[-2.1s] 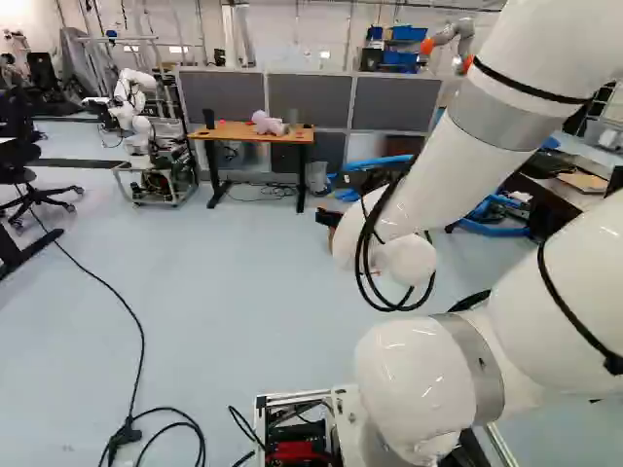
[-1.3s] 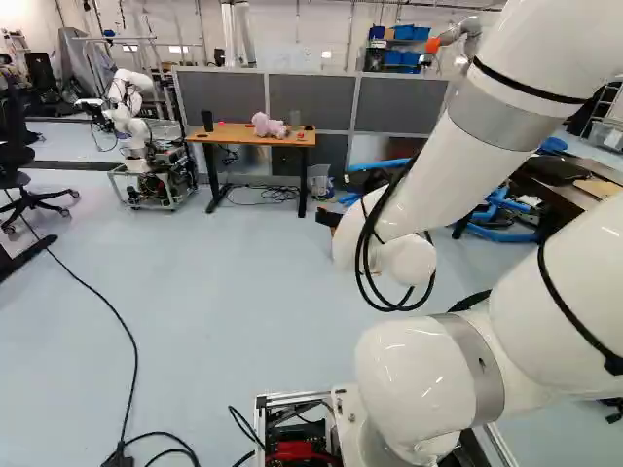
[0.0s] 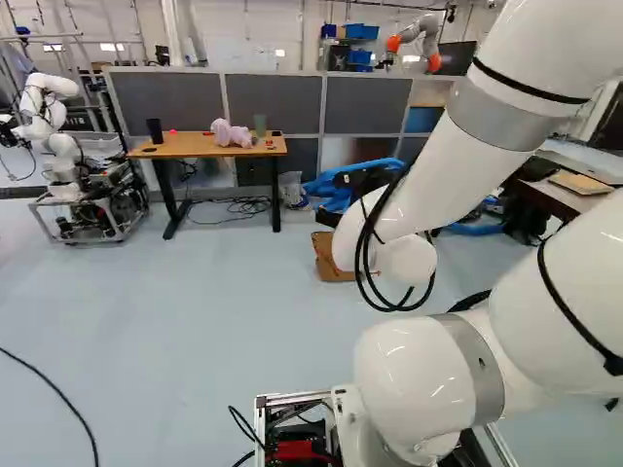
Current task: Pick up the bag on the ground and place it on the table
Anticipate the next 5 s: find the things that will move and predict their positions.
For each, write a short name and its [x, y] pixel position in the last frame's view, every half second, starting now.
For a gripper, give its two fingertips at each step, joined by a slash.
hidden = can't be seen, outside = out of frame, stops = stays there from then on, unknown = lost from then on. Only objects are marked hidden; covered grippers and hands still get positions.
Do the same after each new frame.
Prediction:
brown paper bag: [335, 256] [321, 264] [310, 275] [311, 292] [323, 306] [329, 314] stops
robot's right gripper: [322, 209]/[364, 208] [322, 209]/[364, 208] [322, 209]/[364, 208] [322, 209]/[364, 208] [322, 209]/[364, 208] [322, 209]/[364, 208] [322, 209]/[364, 208] [321, 206]/[363, 205] [319, 208]/[358, 207] [316, 215]/[353, 214] [314, 223]/[349, 221]

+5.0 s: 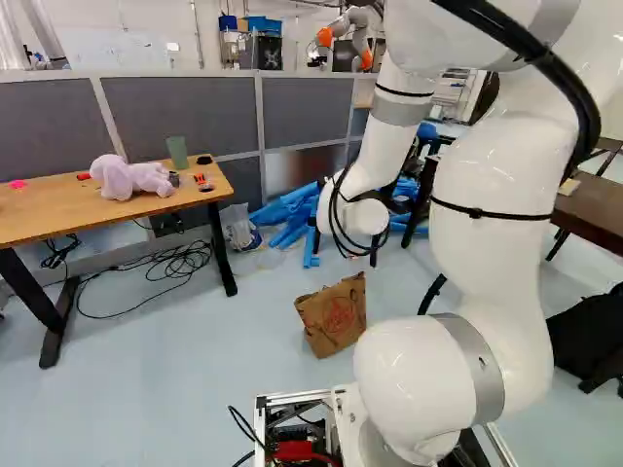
robot's right gripper: [314, 223]/[349, 221] [314, 233]/[349, 231] [314, 240]/[348, 239] [313, 245]/[346, 244] [313, 251]/[345, 250] [314, 258]/[346, 258] [316, 263]/[347, 263] [316, 263]/[346, 264] [315, 269]/[344, 273] [318, 276]/[345, 288] [324, 279]/[346, 300]

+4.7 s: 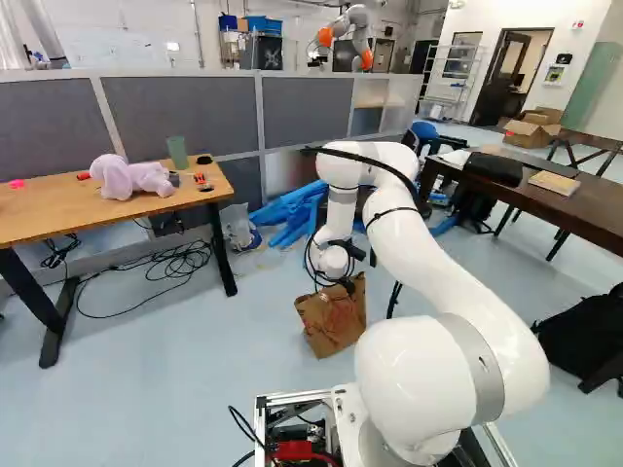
brown paper bag: [332, 315] [332, 315] [332, 315] [332, 315] [332, 315] [331, 312] [329, 306] [327, 301] [324, 297] stops
robot's right gripper: [320, 277]/[345, 292] [327, 283]/[345, 306] [330, 286]/[345, 311] [327, 288]/[341, 313] [326, 287]/[339, 311] [329, 293]/[336, 307] [332, 298]/[333, 299] [333, 294]/[333, 294] [331, 290]/[332, 291] [329, 288]/[329, 288] [326, 286]/[326, 287]

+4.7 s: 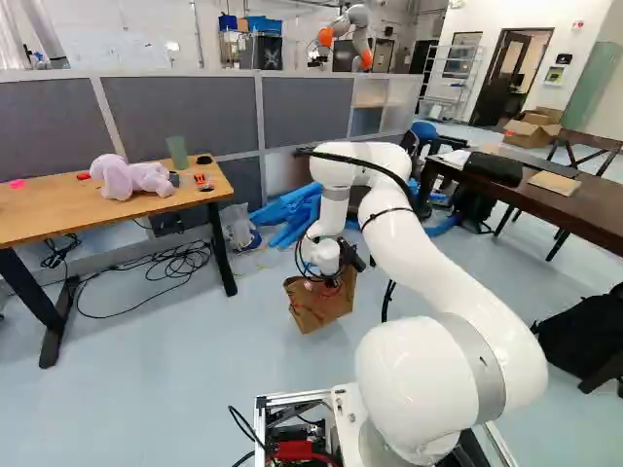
robot's right gripper: [327, 288]/[328, 289] [326, 285]/[326, 286] [325, 283]/[325, 284] [324, 284]/[325, 284] [323, 285]/[324, 286] [323, 283]/[324, 284] [324, 276]/[325, 277] [325, 271]/[326, 271] [325, 267]/[326, 267] [323, 261]/[325, 262] [322, 256]/[323, 256]

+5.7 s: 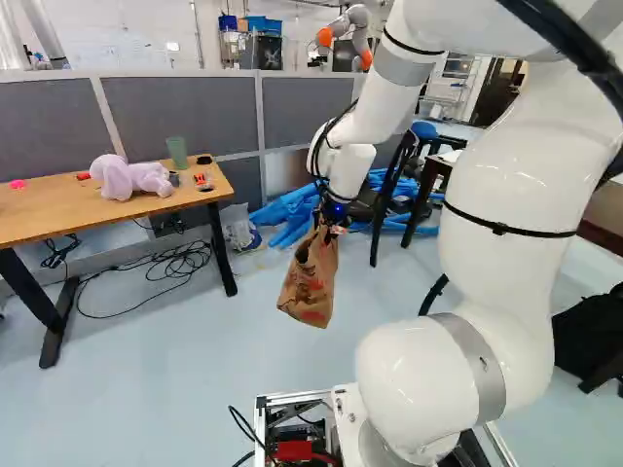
brown paper bag: [310, 276] [307, 266] [305, 256] [303, 245] [302, 234] [300, 223] [294, 215] [289, 209] [287, 196] [284, 181] [281, 165]
robot's right gripper: [319, 247]/[320, 247] [317, 242]/[318, 242] [315, 232]/[316, 232] [314, 217]/[316, 217] [313, 203]/[314, 204] [310, 197]/[311, 198] [301, 192]/[303, 192] [291, 187]/[293, 187] [289, 174]/[290, 175] [287, 158]/[289, 159] [285, 145]/[286, 145]

